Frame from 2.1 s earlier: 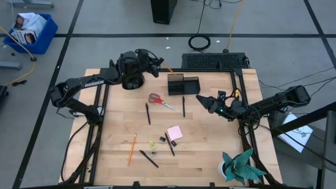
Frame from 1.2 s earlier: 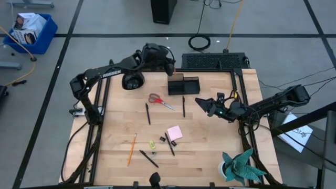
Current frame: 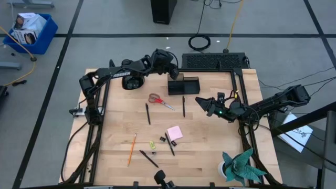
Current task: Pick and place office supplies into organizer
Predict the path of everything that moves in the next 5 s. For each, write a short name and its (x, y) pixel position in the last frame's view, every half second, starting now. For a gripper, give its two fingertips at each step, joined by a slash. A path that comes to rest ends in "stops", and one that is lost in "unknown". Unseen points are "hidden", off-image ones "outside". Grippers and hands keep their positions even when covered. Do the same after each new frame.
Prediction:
robot's left gripper: (176, 65)/(177, 66) (175, 64)/(180, 68) (174, 61)/(178, 65) (163, 59)/(166, 63) (146, 64)/(148, 67) (140, 73)/(141, 78) (149, 98)/(150, 104) (151, 93)/(154, 98) (152, 96)/(154, 101) stops
robot's right gripper: (195, 99)/(196, 98) (195, 99)/(196, 98) (193, 102)/(193, 100) (186, 101)/(187, 99) (173, 106)/(174, 103) (169, 105)/(170, 102) (186, 103)/(187, 101) (186, 127)/(187, 125) (179, 141)/(180, 138) (172, 146)/(173, 142) (174, 144)/(175, 141)

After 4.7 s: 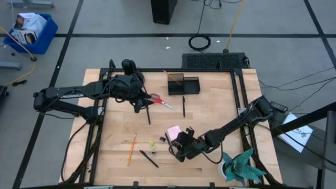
black binder clip: (174, 143) (174, 143) (174, 143) hidden hidden hidden hidden hidden (175, 104) hidden hidden
robot's right gripper: (173, 144)/(174, 141) (174, 146)/(175, 143) (173, 148)/(175, 144) (172, 146)/(174, 142) (172, 144)/(173, 140) (173, 145)/(174, 142) (172, 145)/(172, 144) (170, 138)/(170, 138) (173, 115)/(173, 115) (176, 94)/(176, 94) (176, 88)/(176, 88)

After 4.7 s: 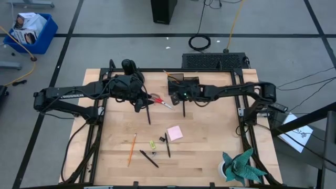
robot's right gripper: (176, 93)/(176, 93) (177, 85)/(177, 85) (177, 85)/(178, 85) (177, 85)/(177, 85) (174, 86)/(177, 85) (166, 99)/(168, 98) (184, 102)/(186, 102) (184, 102)/(186, 102) (181, 104)/(187, 103) (179, 104)/(183, 102) (183, 104)/(186, 102)

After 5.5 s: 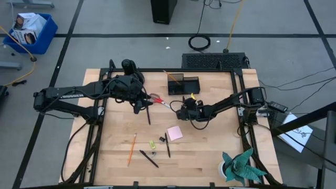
black pen: (184, 106) (185, 106) (180, 112) (175, 109) (171, 104) (170, 103) (171, 97) stops
robot's left gripper: (152, 98)/(153, 103) (152, 98)/(153, 103) (151, 96)/(153, 102) (155, 93)/(157, 97) (158, 86)/(158, 88) (158, 82)/(158, 84) (160, 84)/(160, 87) (167, 86)/(167, 89) (168, 85)/(168, 87) stops
robot's right gripper: (182, 107)/(186, 105) (184, 106)/(184, 106) (179, 111)/(180, 110) (174, 110)/(175, 110) (170, 103)/(171, 103) (170, 100)/(171, 99) (171, 95)/(171, 95) stops

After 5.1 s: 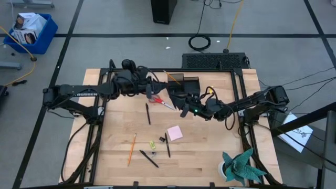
black pen: (171, 96) (167, 82) (166, 70) (174, 70) (178, 73) (179, 76) (179, 77) (178, 78) (176, 79) stops
robot's left gripper: (168, 84)/(168, 84) (165, 72)/(165, 72) (161, 59)/(161, 59) (179, 62)/(180, 63) (181, 61)/(182, 61) (182, 63)/(183, 64) (182, 64)/(183, 65) (182, 66)/(183, 68) (182, 64)/(186, 68) (174, 62)/(178, 67) (168, 71)/(171, 77)
robot's right gripper: (170, 96)/(171, 95) (175, 106)/(175, 104) (200, 99)/(200, 98) (203, 99)/(203, 99) (203, 100)/(202, 99) (202, 101)/(202, 100) (202, 101)/(202, 100) (202, 101)/(202, 100) (203, 100)/(203, 99) (201, 101)/(201, 100) (193, 104)/(194, 102)

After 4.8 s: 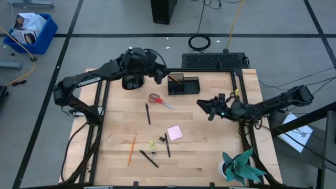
robot's left gripper: (167, 67)/(171, 71) (171, 77)/(174, 83) (155, 84)/(153, 89) (143, 96)/(140, 101) (141, 119)/(140, 123) (139, 137)/(140, 143) (144, 146)/(145, 150) (146, 150)/(147, 154) (149, 148)/(149, 153) stops
robot's right gripper: (197, 102)/(197, 101) (190, 107)/(191, 105) (184, 109)/(185, 107) (175, 127)/(176, 125) (183, 131)/(184, 129) (193, 134)/(194, 131) (198, 132)/(199, 130) (199, 131)/(200, 130) (197, 130)/(197, 128) stops

